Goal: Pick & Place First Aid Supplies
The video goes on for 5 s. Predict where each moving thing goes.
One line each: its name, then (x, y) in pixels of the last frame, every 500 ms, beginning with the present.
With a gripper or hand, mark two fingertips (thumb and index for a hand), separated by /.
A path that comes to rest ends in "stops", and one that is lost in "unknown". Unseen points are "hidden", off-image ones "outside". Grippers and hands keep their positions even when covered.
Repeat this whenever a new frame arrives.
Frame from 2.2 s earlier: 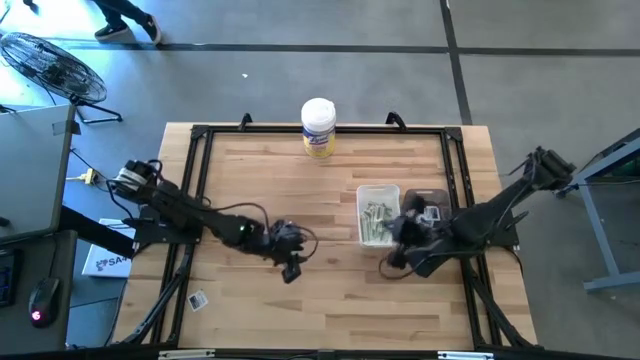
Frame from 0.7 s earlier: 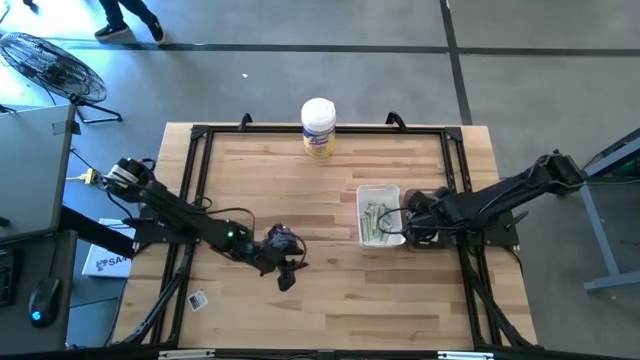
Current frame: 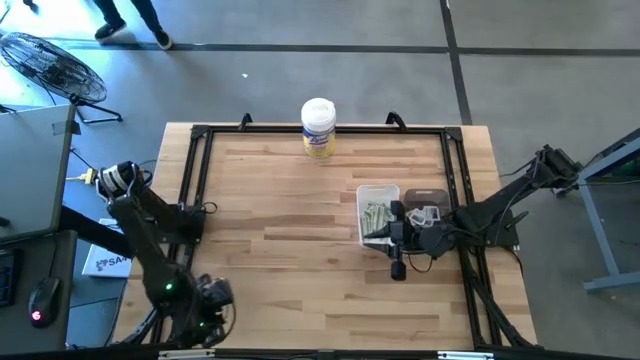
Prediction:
small white packet: hidden hidden hidden hidden hidden hidden hidden (301, 298) (307, 293) (311, 287) (311, 276)
robot's left gripper: (225, 311)/(228, 323) (207, 304)/(213, 314) (201, 296)/(207, 305) (202, 298)/(208, 307) (218, 295)/(219, 297) (241, 293)/(242, 295) (283, 297)/(283, 297) (303, 304)/(303, 304) (310, 297)/(310, 297) (315, 289)/(315, 290) (310, 275)/(309, 286)
robot's right gripper: (363, 243)/(364, 237) (362, 239)/(362, 233) (362, 240)/(362, 235) (362, 240)/(362, 235) (362, 240)/(362, 234) (362, 240)/(362, 234) (354, 258)/(353, 252) (321, 292)/(316, 279) (313, 294)/(309, 283) (312, 289)/(312, 289) (310, 276)/(310, 276)

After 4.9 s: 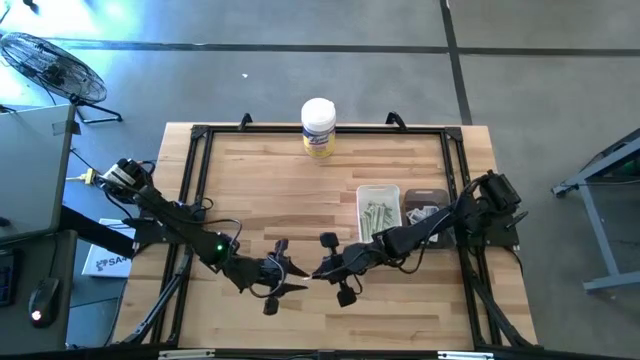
small white packet: (311, 277) (309, 273) hidden hidden hidden hidden (428, 213) (428, 213) (428, 213) (428, 213) hidden
robot's left gripper: (310, 277)/(308, 288) (311, 259)/(312, 271) (303, 241)/(306, 253) (289, 254)/(292, 266) (288, 260)/(289, 272) (288, 261)/(289, 273) (288, 264)/(288, 276) (284, 281)/(283, 293) (285, 284)/(283, 296) (294, 278)/(291, 290) (276, 246)/(273, 257)
robot's right gripper: (310, 279)/(310, 279) (310, 274)/(310, 274) (313, 276)/(313, 276) (374, 223)/(374, 223) (422, 208)/(422, 208) (427, 208)/(428, 207) (418, 200)/(422, 194) (397, 190)/(400, 184) (374, 208)/(374, 202) (408, 212)/(406, 205) (410, 220)/(408, 213)

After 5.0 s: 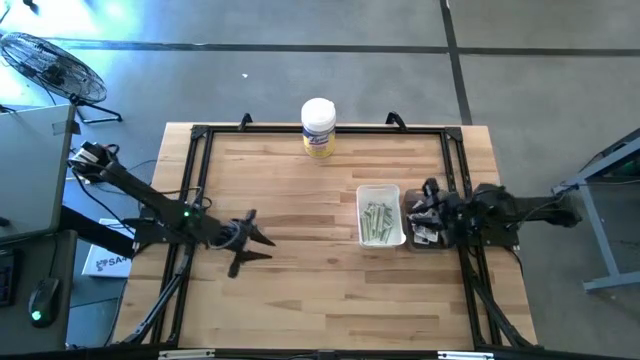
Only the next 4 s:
human hand: outside outside outside outside outside (58, 326)/(22, 322) (64, 304)/(39, 290) stops
robot's left gripper: (276, 246)/(273, 257) (257, 232)/(253, 243) (251, 218)/(248, 229) (250, 223)/(245, 234) (252, 217)/(249, 228) stops
robot's right gripper: (410, 220)/(408, 213) (397, 199)/(398, 194) (398, 211)/(398, 205) stops

